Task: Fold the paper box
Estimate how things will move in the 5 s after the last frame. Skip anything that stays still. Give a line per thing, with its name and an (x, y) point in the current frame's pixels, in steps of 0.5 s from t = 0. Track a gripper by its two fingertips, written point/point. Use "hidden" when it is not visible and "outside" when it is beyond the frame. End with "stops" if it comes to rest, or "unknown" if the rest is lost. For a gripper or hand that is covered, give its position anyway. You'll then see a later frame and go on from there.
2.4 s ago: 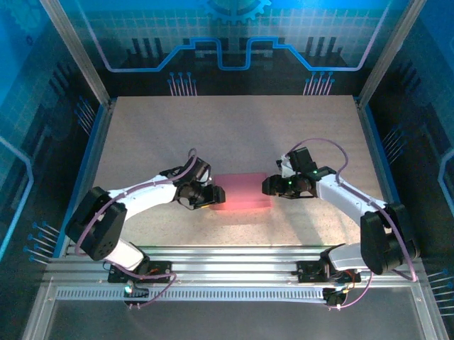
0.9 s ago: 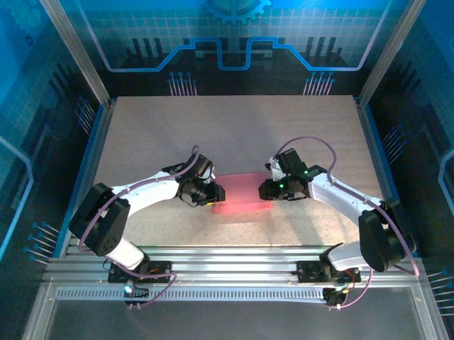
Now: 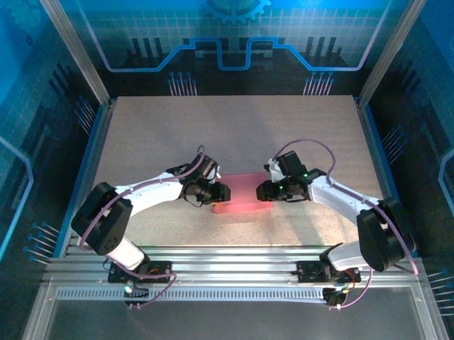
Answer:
robot's left gripper: (221, 200)/(229, 199) (221, 201)/(229, 200) (222, 193)/(230, 192) (206, 199)/(226, 197) (206, 198)/(227, 195) (206, 200)/(227, 196) (206, 202)/(226, 196) (211, 202)/(231, 195) (215, 200)/(234, 193) (215, 199)/(234, 192) (216, 191)/(234, 182)
robot's right gripper: (258, 195)/(264, 195) (258, 200)/(264, 199) (257, 191)/(266, 190) (258, 197)/(279, 195) (257, 198)/(278, 196) (258, 196)/(278, 197) (255, 197)/(275, 198) (255, 197)/(274, 199) (252, 197)/(270, 198) (253, 196)/(271, 197) (256, 186)/(275, 187)

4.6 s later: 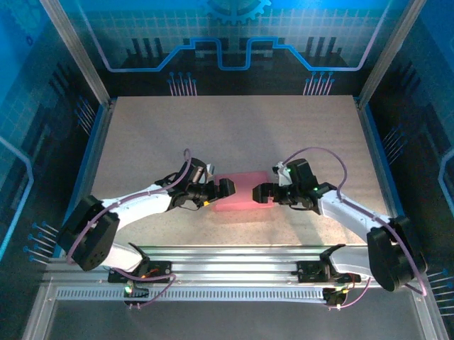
robot's left gripper: (215, 198)/(234, 191) (216, 191)/(234, 182) (215, 189)/(232, 176) (216, 187)/(233, 173) (216, 189)/(233, 174) (216, 188)/(234, 174) (217, 187)/(235, 172) (216, 188)/(234, 173) (216, 187)/(233, 172) stops
robot's right gripper: (253, 195)/(271, 196) (257, 185)/(275, 186) (258, 186)/(276, 190) (258, 186)/(276, 191) stops

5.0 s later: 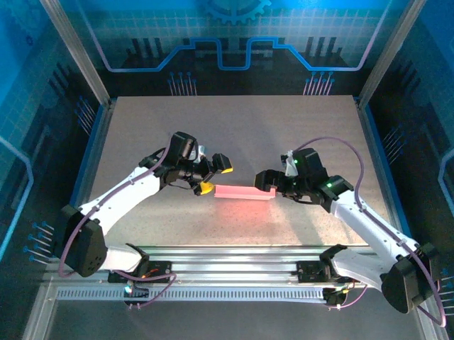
pink paper box: (245, 193) (243, 191) (242, 190) (242, 189) (243, 190) (243, 217) (243, 217) (243, 217) (243, 217) (243, 217) (243, 212)
robot's left gripper: (215, 186)/(232, 170) (213, 187)/(229, 170) (212, 186)/(228, 169) (213, 187)/(229, 170) (211, 186)/(227, 169) (209, 185)/(225, 169) (208, 212)/(228, 202) (210, 218)/(230, 209) (212, 219)/(233, 210) (214, 218)/(234, 210) (215, 216)/(235, 206)
robot's right gripper: (256, 182)/(275, 189) (253, 181)/(273, 187) (252, 177)/(272, 183) (253, 175)/(273, 181) (254, 174)/(275, 180) (254, 178)/(274, 182) (255, 207)/(275, 210) (257, 220)/(277, 222) (254, 219)/(273, 221) (253, 217)/(272, 219) (254, 213)/(273, 216)

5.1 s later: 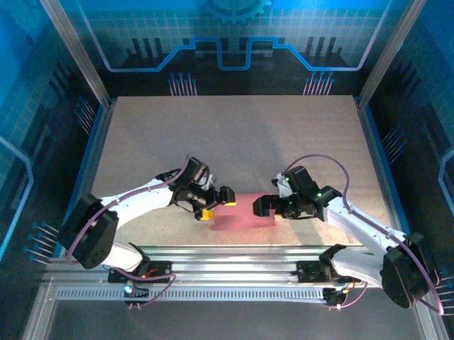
pink paper box: (243, 211) (246, 205) (248, 204) (248, 204) (247, 214) (247, 229) (247, 229) (247, 228) (247, 216) (246, 211) (245, 209)
robot's left gripper: (215, 215)/(235, 204) (217, 207)/(235, 195) (217, 203)/(234, 189) (217, 202)/(234, 186) (216, 201)/(232, 185) (215, 201)/(232, 186) (212, 217)/(232, 206) (217, 219)/(236, 209) (218, 207)/(236, 195) (211, 209)/(230, 197) (213, 220)/(234, 211)
robot's right gripper: (254, 211)/(273, 213) (257, 200)/(277, 204) (259, 196)/(278, 201) (259, 196)/(278, 202) (258, 195)/(278, 201) (259, 194)/(278, 200) (260, 214)/(281, 219) (255, 215)/(275, 219) (254, 198)/(273, 204) (249, 187)/(268, 191) (257, 204)/(276, 207)

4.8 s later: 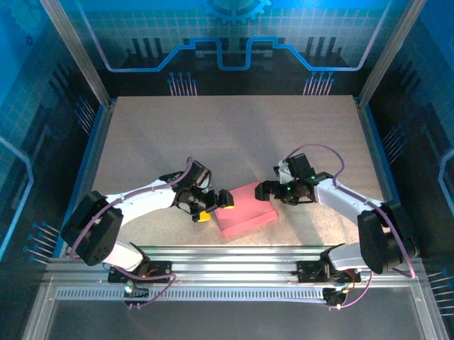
pink paper box: (245, 210) (246, 208) (248, 203) (250, 198) (253, 197) (255, 197) (257, 198) (257, 199) stops
robot's left gripper: (211, 217)/(231, 207) (216, 222)/(237, 214) (221, 220)/(240, 209) (223, 208)/(239, 194) (224, 207)/(240, 193) (226, 204)/(243, 190) (227, 204)/(243, 189) stops
robot's right gripper: (257, 196)/(276, 199) (256, 205)/(274, 208) (258, 205)/(275, 207) (262, 194)/(280, 199) (264, 193)/(282, 199) (267, 186)/(285, 193) (268, 189)/(287, 196) stops

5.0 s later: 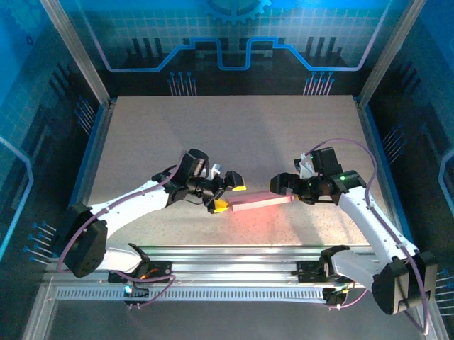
robot's left gripper: (230, 205)/(245, 189) (233, 212)/(249, 196) (234, 214)/(251, 197) (235, 212)/(251, 195) (233, 208)/(248, 191) (231, 209)/(247, 192) (228, 209)/(245, 193) (226, 206)/(242, 192) (218, 198)/(232, 193) (217, 200)/(229, 200) (222, 201)/(230, 201)
robot's right gripper: (270, 188)/(290, 195) (270, 182)/(289, 189) (269, 180)/(289, 187) (268, 177)/(288, 184) (267, 175)/(287, 182) (266, 175)/(285, 182) (266, 177)/(287, 184) (267, 178)/(288, 182) (284, 178)/(294, 177) stops

